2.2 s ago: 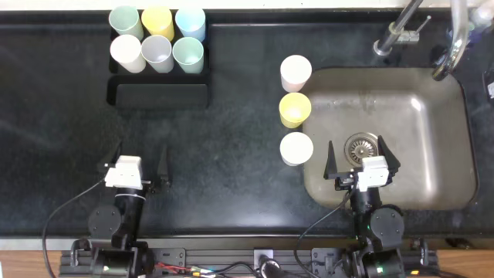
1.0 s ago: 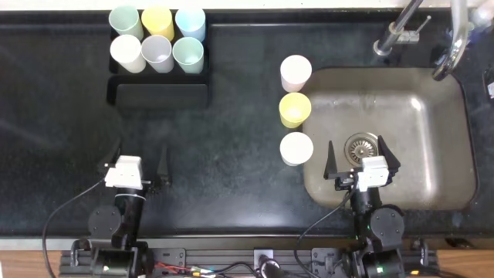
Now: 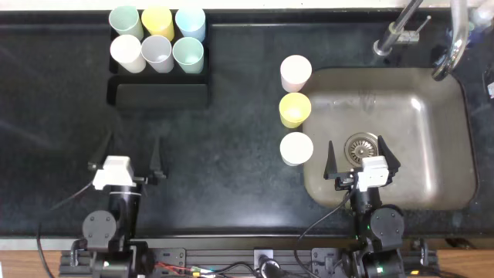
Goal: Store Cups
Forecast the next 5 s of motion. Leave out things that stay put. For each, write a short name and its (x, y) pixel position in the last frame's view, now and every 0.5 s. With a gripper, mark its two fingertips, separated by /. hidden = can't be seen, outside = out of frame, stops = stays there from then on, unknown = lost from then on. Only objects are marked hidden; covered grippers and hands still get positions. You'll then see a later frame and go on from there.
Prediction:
pink cup: (296, 73) (296, 73) (296, 73) (296, 73) (296, 73) (287, 68) (245, 42) (203, 17) (165, 37) (128, 68) (115, 81)
left gripper: (111, 130)/(158, 135) (114, 63)/(158, 74) (202, 19)/(245, 35) (270, 52)/(300, 61) (278, 69)/(299, 76) (273, 68)/(280, 71) (227, 48)/(233, 51) (181, 29)/(187, 32) (146, 49)/(152, 50) (115, 78)/(120, 78) (105, 91)/(110, 89)

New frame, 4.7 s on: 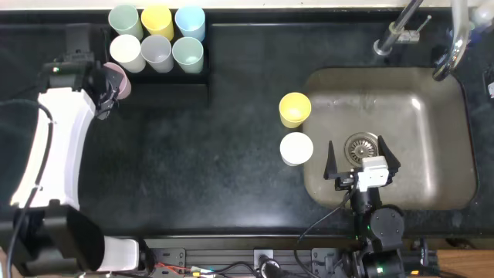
yellow cup: (295, 110) (295, 110) (295, 110) (295, 110) (295, 110) (295, 110) (295, 110) (295, 110) (295, 110) (295, 110) (284, 97)
left gripper: (103, 90)/(107, 89) (107, 91)/(111, 89) (110, 93)/(115, 90) (112, 94)/(117, 92) (102, 88)/(116, 92) (92, 81)/(115, 92) (126, 64)/(160, 80) (248, 76)/(273, 92) (265, 88)/(290, 102) (279, 103)/(292, 110) (272, 98)/(278, 101)

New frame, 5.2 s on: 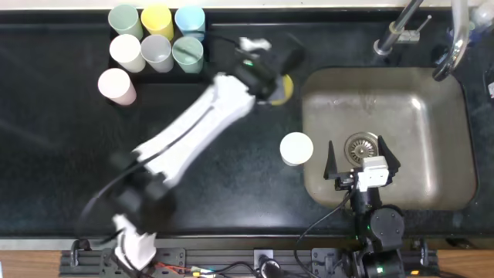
yellow cup: (277, 88) (183, 69) (145, 83) stops
left gripper: (264, 90)/(270, 93) (172, 80)/(178, 81) (136, 96)/(142, 94) (141, 96)/(147, 94) (142, 96)/(148, 93) (141, 95)/(146, 93) (138, 94)/(147, 95) (132, 92)/(150, 97) (129, 90)/(152, 99) (125, 85)/(150, 94) (99, 48)/(141, 56)

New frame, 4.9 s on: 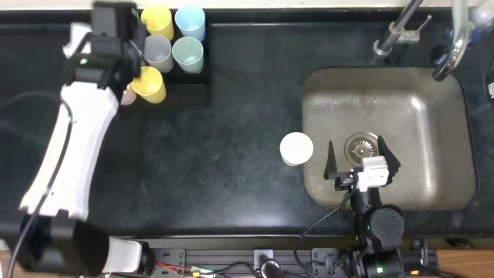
left gripper: (108, 63)/(141, 74) (72, 4)/(139, 5) (77, 27)/(141, 36) (85, 110)/(143, 115) (107, 126)/(157, 132) (124, 139)/(168, 145) stops
right gripper: (330, 141)/(380, 136) (330, 141)/(380, 136) (330, 141)/(380, 136) (330, 141)/(380, 136) (330, 141)/(380, 136) (330, 141)/(380, 136) (330, 141)/(380, 136) (330, 141)/(380, 136) (331, 139)/(380, 135) (335, 133)/(384, 131) (326, 142)/(367, 132)

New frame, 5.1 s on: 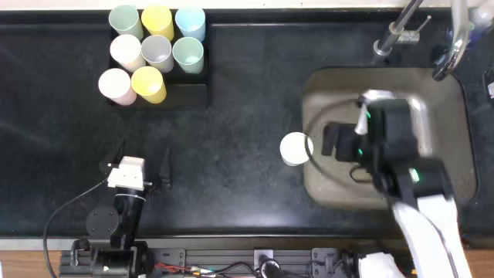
white cup: (296, 149) (296, 149) (296, 149) (296, 149) (271, 75) (208, 83) (199, 88) (196, 88) stops
right gripper: (323, 144)/(363, 133) (301, 154)/(329, 145) (307, 151)/(313, 148) (300, 152)/(313, 148) (283, 85)/(293, 81) (215, 86)/(222, 83) (205, 92)/(211, 89) (201, 92)/(208, 89) (201, 94)/(210, 90) (235, 104)/(256, 99) (277, 116)/(314, 110)

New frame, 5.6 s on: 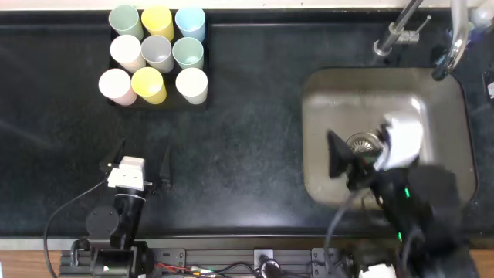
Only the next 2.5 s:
right gripper: (328, 130)/(383, 124) (341, 136)/(393, 134) (340, 135)/(392, 131) (337, 136)/(388, 132) (334, 138)/(384, 133) (332, 139)/(381, 135)

